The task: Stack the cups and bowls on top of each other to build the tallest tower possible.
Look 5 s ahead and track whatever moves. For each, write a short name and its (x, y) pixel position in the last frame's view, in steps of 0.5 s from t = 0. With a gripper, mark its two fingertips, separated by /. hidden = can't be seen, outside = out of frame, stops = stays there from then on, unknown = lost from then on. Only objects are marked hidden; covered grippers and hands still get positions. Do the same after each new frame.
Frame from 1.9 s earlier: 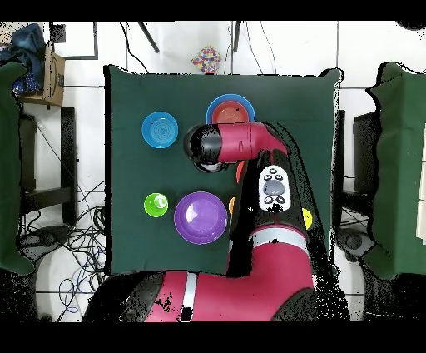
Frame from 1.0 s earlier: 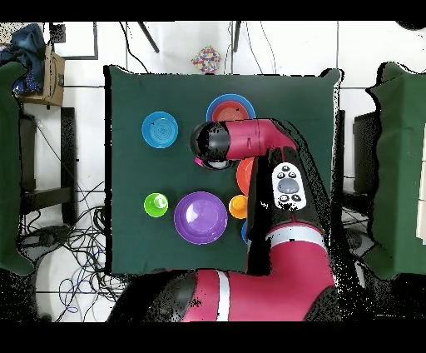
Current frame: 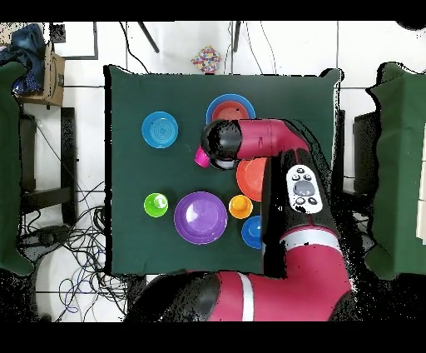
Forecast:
gripper: (226, 149)/(239, 152) (234, 158)/(247, 161) (234, 166)/(246, 169) (232, 173)/(245, 176) (235, 176)/(247, 177) (234, 175)/(247, 176) (229, 177)/(240, 177) (229, 177)/(240, 176) (234, 177)/(240, 176) (246, 175)/(246, 175) (247, 175)/(247, 175)

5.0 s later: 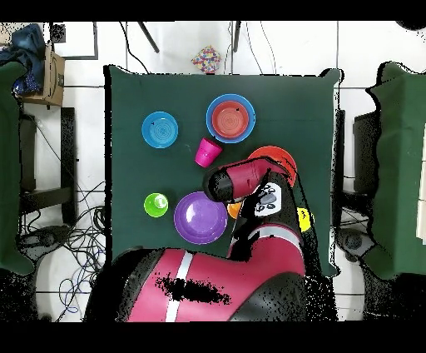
large red shallow bowl: (270, 173) (270, 172) (269, 171) (266, 170) (262, 167) (259, 162) (257, 155) (254, 149) (252, 142) (249, 133) (238, 124)
gripper: (247, 175)/(247, 175) (248, 171)/(248, 171) (247, 166)/(247, 166) (244, 164)/(244, 164) (240, 164)/(240, 164) (235, 157)/(235, 157) (230, 145)/(230, 145) (228, 143)/(228, 143) (226, 142)/(226, 142) (224, 129)/(224, 129) (215, 116)/(215, 116)

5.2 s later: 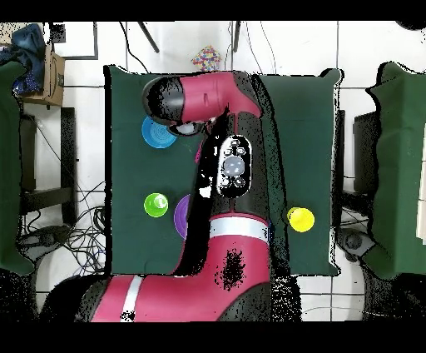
large red shallow bowl: (232, 121) (222, 124) (228, 131) (235, 132) (239, 127) (239, 119) (238, 117) (235, 115) (230, 113) stops
gripper: (208, 116)/(208, 116) (203, 122)/(203, 122) (209, 132)/(209, 132) (216, 134)/(216, 134) (216, 126)/(216, 126) (216, 117)/(216, 117) (215, 115)/(215, 115) (212, 112)/(212, 112) (207, 113)/(207, 113) stops

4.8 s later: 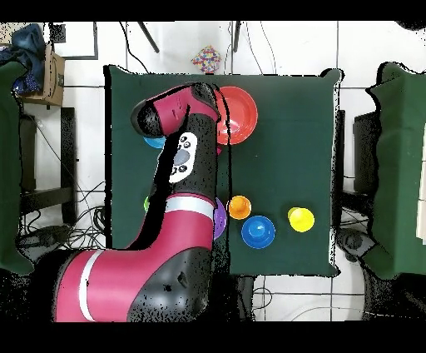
gripper: (207, 114)/(207, 114) (208, 116)/(208, 116) (210, 120)/(210, 120) (211, 121)/(211, 121) (211, 121)/(211, 121) (210, 121)/(215, 121) (213, 126)/(224, 125) (213, 128)/(225, 127) (211, 127)/(223, 126) (209, 126)/(221, 126) (205, 129)/(217, 130)

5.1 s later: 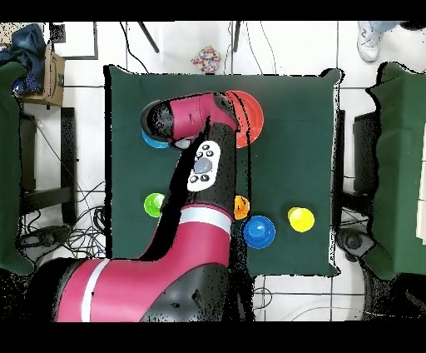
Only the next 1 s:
gripper: (204, 129)/(217, 130) (195, 123)/(208, 124) (186, 121)/(199, 124)

